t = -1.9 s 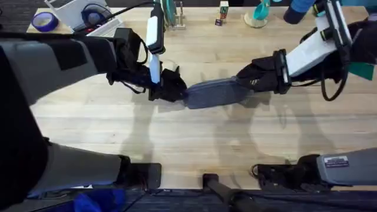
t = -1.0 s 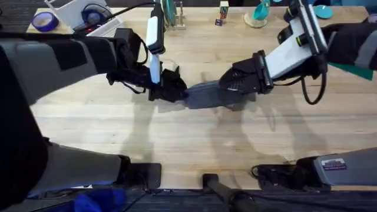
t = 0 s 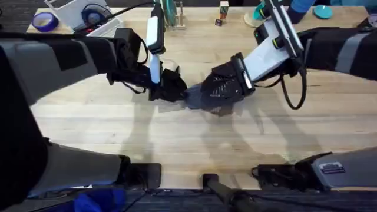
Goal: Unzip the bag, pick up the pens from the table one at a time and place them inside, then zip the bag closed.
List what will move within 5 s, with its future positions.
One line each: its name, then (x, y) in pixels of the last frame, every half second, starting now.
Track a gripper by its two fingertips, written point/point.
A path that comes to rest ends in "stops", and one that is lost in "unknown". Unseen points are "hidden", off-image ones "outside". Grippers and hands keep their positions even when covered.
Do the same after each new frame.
robot's right gripper: (202, 91)/(202, 91) (190, 91)/(190, 91) (192, 101)/(185, 82) (193, 106)/(182, 74) (196, 97)/(187, 63) (209, 83)/(208, 46) (224, 79)/(224, 37) (227, 67)/(229, 43) (220, 59)/(230, 48) (216, 67)/(235, 60) (200, 75)/(226, 70)

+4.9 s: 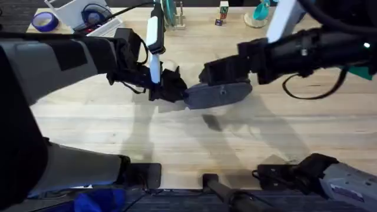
robot's right gripper: (203, 76)/(227, 71) (205, 78)/(233, 79) (210, 80)/(240, 81) (205, 84)/(236, 86) (204, 88)/(234, 89) (206, 89)/(236, 87) (207, 91)/(236, 89) (207, 90)/(236, 89) (207, 89)/(234, 88) (220, 89)/(221, 89) (219, 90)/(219, 90)

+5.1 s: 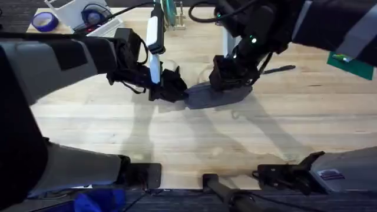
robot's left gripper: (189, 92)/(189, 92) (189, 92)/(189, 92) (189, 93)/(189, 93) (189, 92)/(189, 92) (188, 92)/(188, 92) (188, 92)/(188, 92) (188, 92)/(188, 92) (188, 92)/(188, 92) (188, 82)/(190, 105) (188, 82)/(190, 105) (185, 73)/(188, 99)
robot's right gripper: (218, 90)/(218, 90) (215, 85)/(215, 85) (203, 93)/(204, 93) (198, 91)/(198, 91) (189, 88)/(189, 88) (181, 90)/(181, 90) (179, 90)/(182, 90) (166, 87)/(184, 90) (168, 91)/(186, 92) (181, 92)/(202, 88) (196, 92)/(218, 83)

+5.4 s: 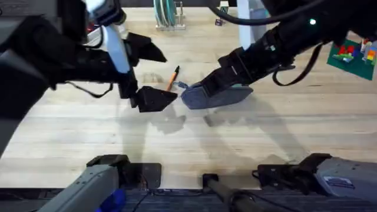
robot's left gripper: (167, 62)/(177, 92) (147, 75)/(167, 103) (140, 80)/(162, 106) (139, 80)/(162, 106) (139, 80)/(162, 106) (139, 80)/(162, 106) (139, 80)/(162, 106) (139, 80)/(162, 106) (139, 80)/(162, 106) (139, 80)/(162, 106) (140, 83)/(162, 109)
robot's right gripper: (207, 92)/(231, 81) (229, 95)/(256, 79) (235, 92)/(253, 78) (245, 85)/(245, 85) (237, 85)/(237, 85) (235, 80)/(235, 80) (231, 83)/(231, 83) (227, 89)/(227, 89) (227, 98)/(226, 86) (228, 104)/(225, 81) (228, 104)/(225, 81)

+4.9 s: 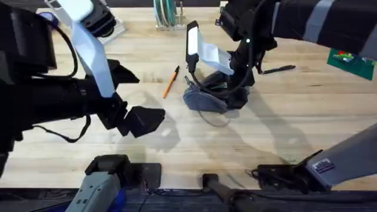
robot's left gripper: (140, 81)/(162, 107) (139, 85)/(162, 111) (139, 85)/(162, 111) (139, 85)/(162, 111) (139, 85)/(162, 111) (137, 86)/(160, 111) (134, 86)/(158, 109) (130, 88)/(157, 103) (148, 84)/(171, 96) (151, 78)/(173, 87) (153, 78)/(174, 86)
robot's right gripper: (228, 104)/(226, 81) (228, 105)/(226, 82) (231, 107)/(228, 84) (237, 103)/(235, 75) (247, 107)/(244, 76) (254, 106)/(255, 72) (277, 91)/(292, 58) (291, 83)/(317, 55) stops

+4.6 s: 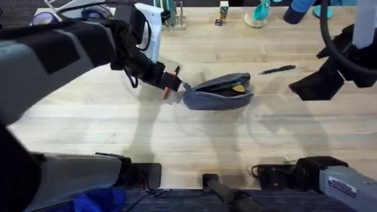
orange pen with black cap: (171, 82) (171, 82) (169, 80) (166, 78) (166, 67) (167, 41) (213, 50) (220, 67) (226, 84) (226, 87) (225, 88)
robot's left gripper: (152, 78)/(173, 86) (153, 77)/(174, 85) (158, 78)/(167, 81) (163, 80)/(163, 80) (161, 81)/(161, 81) (163, 44)/(163, 44) (205, 53)/(205, 53) (230, 78)/(230, 78) (225, 88)/(225, 88) (222, 84)/(223, 87) (218, 77)/(226, 97)

